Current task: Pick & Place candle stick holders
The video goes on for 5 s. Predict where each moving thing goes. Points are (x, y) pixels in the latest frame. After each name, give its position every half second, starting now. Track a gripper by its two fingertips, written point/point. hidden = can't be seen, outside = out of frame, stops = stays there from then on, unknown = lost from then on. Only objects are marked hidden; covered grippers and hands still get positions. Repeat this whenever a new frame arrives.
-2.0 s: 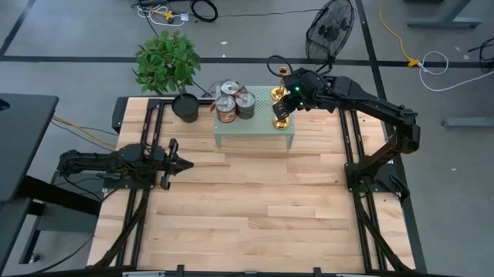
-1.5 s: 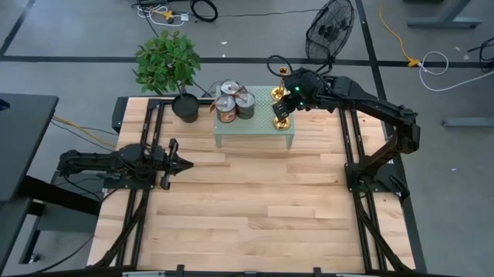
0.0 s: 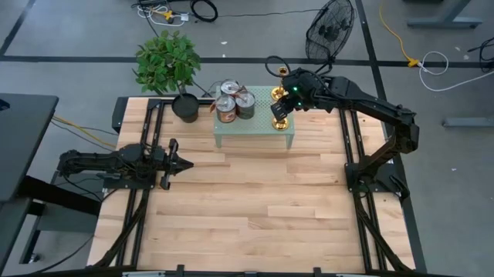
robot's right gripper: (277, 102)/(283, 98) (276, 103)/(284, 98) (275, 104)/(285, 97) (275, 105)/(286, 98) (280, 105)/(291, 97) (285, 129)/(291, 118) (286, 142)/(290, 135) (281, 142)/(283, 138) (281, 141)/(281, 140) (276, 144)/(276, 144) (277, 159)/(277, 159)

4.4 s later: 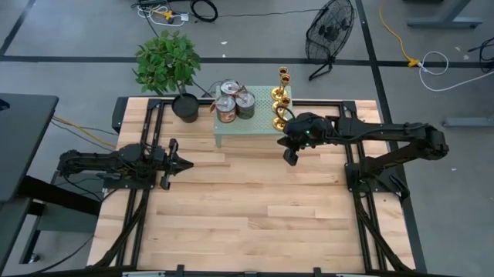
robot's right gripper: (277, 142)/(277, 142) (274, 156)/(274, 156) (289, 167)/(289, 167) (297, 170)/(297, 170) (302, 168)/(302, 168) (305, 168)/(305, 168) (309, 169)/(309, 169) (312, 168)/(312, 168) stops

